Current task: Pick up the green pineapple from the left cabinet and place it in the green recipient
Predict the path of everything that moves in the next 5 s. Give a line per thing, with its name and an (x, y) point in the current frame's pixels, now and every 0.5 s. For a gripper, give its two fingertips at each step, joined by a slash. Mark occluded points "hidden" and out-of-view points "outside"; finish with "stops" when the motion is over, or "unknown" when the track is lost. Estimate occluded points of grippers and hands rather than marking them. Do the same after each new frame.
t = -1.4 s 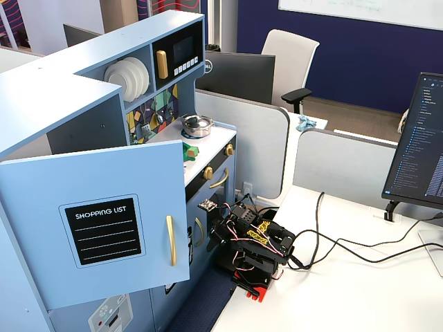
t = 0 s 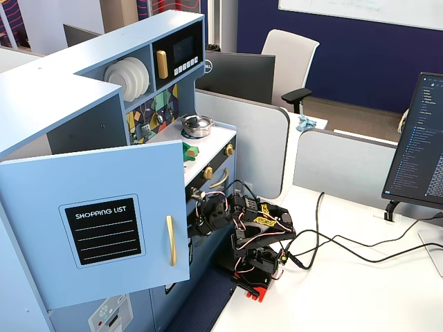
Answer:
black robot gripper: (177, 237)/(176, 234) (169, 232)/(170, 220) (156, 232)/(159, 213) (142, 236)/(144, 217) (129, 234)/(132, 216) (120, 234)/(123, 215) (113, 234)/(116, 216) (107, 234)/(109, 223) (130, 226)/(132, 214) (152, 217)/(155, 205) (179, 180)/(183, 166)

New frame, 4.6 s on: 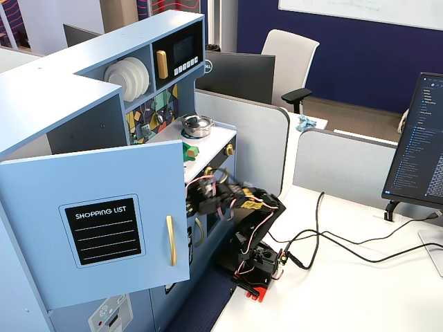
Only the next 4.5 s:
green toy pineapple: hidden (190, 162) (163, 132) hidden hidden hidden hidden hidden hidden hidden
black robot gripper: (156, 216)/(159, 203) (185, 172)/(189, 157) (158, 141)/(163, 131) (146, 145)/(152, 132) (134, 148)/(141, 133) (142, 159)/(145, 147) (182, 203)/(181, 200) (191, 219)/(189, 216) (200, 236)/(198, 233) (208, 252)/(207, 250)

